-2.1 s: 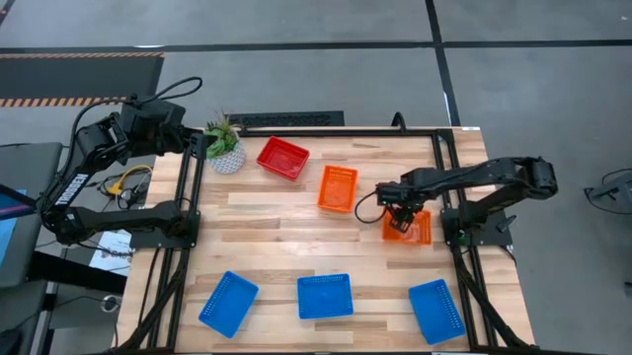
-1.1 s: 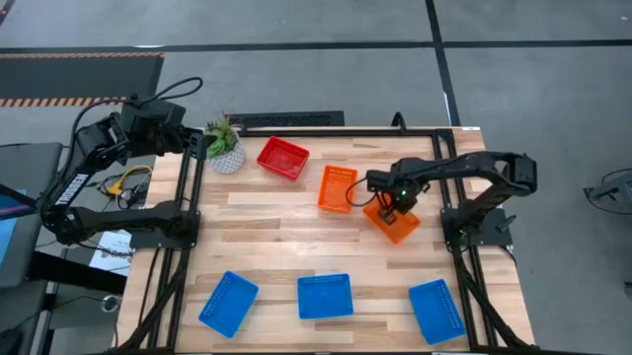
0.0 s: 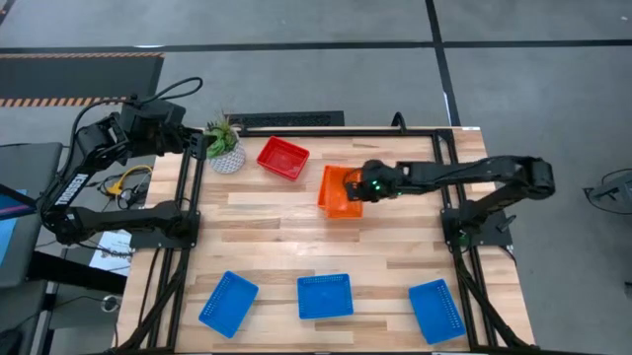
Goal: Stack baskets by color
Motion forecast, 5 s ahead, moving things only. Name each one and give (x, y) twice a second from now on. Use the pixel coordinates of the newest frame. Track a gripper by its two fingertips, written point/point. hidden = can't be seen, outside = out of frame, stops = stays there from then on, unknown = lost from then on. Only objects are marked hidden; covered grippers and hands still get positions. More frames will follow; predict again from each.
orange plastic basket: (345, 193) (341, 183) (339, 186) (338, 187) (338, 187) (337, 185) (334, 176) (332, 166) (330, 161) stops
orange plastic basket: (338, 188) (337, 188) (337, 188) (337, 188) (337, 188) (336, 187) (334, 177) (331, 168) (330, 163) stops
robot's right gripper: (353, 194)/(353, 194) (349, 190)/(349, 190) (349, 190)/(353, 191) (353, 181)/(363, 183) (357, 183)/(366, 183) (358, 216)/(367, 214) (335, 226)/(343, 224) (337, 189)/(346, 189) (352, 171)/(361, 170) (372, 201)/(381, 198) (399, 257)/(409, 254)

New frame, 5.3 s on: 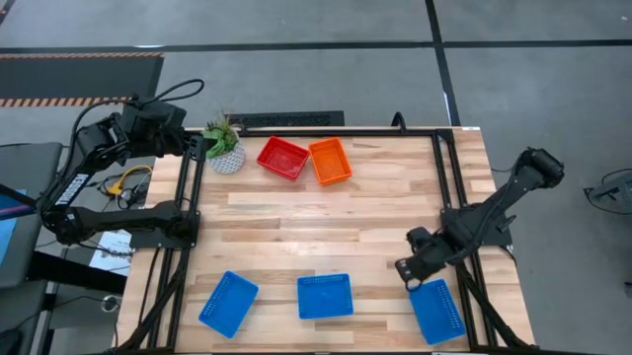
blue plastic basket: (436, 312) (436, 312) (436, 312) (436, 312) (433, 308) (418, 290) (399, 243) (391, 193) (386, 164) stops
robot's right gripper: (411, 274)/(422, 271) (420, 289)/(429, 283) (427, 289)/(438, 285) (436, 291)/(448, 288) (444, 302)/(456, 298) (434, 290)/(435, 290) (413, 227)/(415, 227) (399, 165)/(401, 165) (392, 156)/(401, 156) (355, 168)/(364, 163) (341, 254)/(342, 238)

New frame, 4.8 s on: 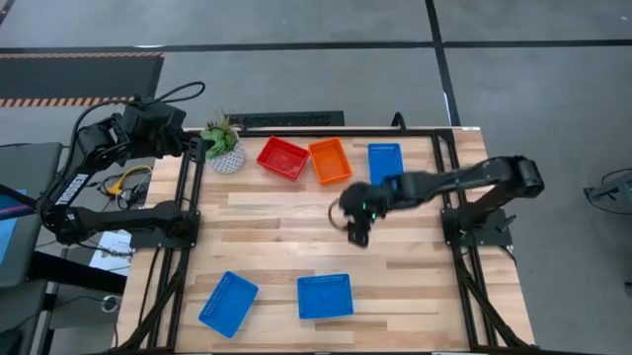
blue plastic basket: (325, 296) (325, 296) (325, 295) (339, 253) (360, 184) (375, 145) (378, 153) (378, 159) stops
robot's right gripper: (343, 227)/(346, 214) (337, 272)/(337, 256) (336, 286)/(335, 271) (339, 271)/(339, 271) (359, 180)/(359, 180) (402, 154)/(402, 154) (396, 165)/(396, 165) (391, 172)/(396, 172) (378, 150)/(391, 148) (312, 180)/(319, 175) (252, 233)/(258, 222)

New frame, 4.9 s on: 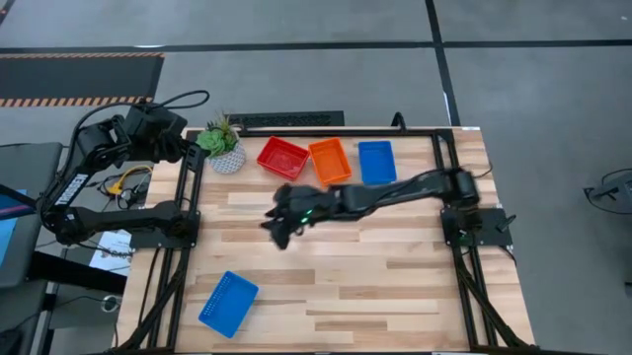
blue plastic basket: (228, 304) (228, 304) (228, 304) (228, 304) (232, 299) (241, 288) (276, 250) (318, 204) (355, 165) (374, 153) (380, 151)
robot's right gripper: (262, 225)/(267, 215) (242, 257)/(247, 246) (246, 276)/(249, 262) (246, 280)/(249, 265) (248, 286)/(252, 271) (256, 284)/(260, 272) (264, 268)/(265, 268) (295, 200)/(295, 199) (375, 142)/(375, 142) (389, 130)/(389, 129) (381, 133)/(381, 133)

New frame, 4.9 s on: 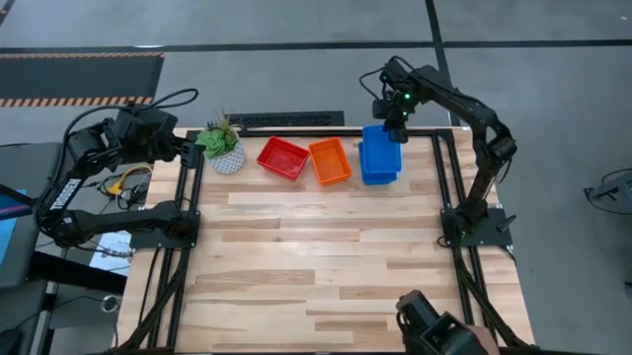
robot's left gripper: (191, 142)/(205, 147) (189, 141)/(204, 145) (189, 141)/(204, 145) (189, 141)/(204, 146) (194, 132)/(208, 137) (203, 120)/(213, 132) (209, 157)/(211, 172) (225, 176)/(222, 190) (228, 184)/(224, 198) (233, 188)/(229, 203) (242, 197)/(237, 211)
robot's right gripper: (382, 132)/(382, 132) (377, 137)/(377, 136) (380, 142)/(379, 140) (380, 144)/(379, 137) (374, 109)/(377, 97) (405, 124)/(406, 111) (413, 157)/(412, 145) (402, 173)/(401, 163) (390, 184)/(389, 174) (403, 176)/(402, 166) (399, 184)/(400, 175)

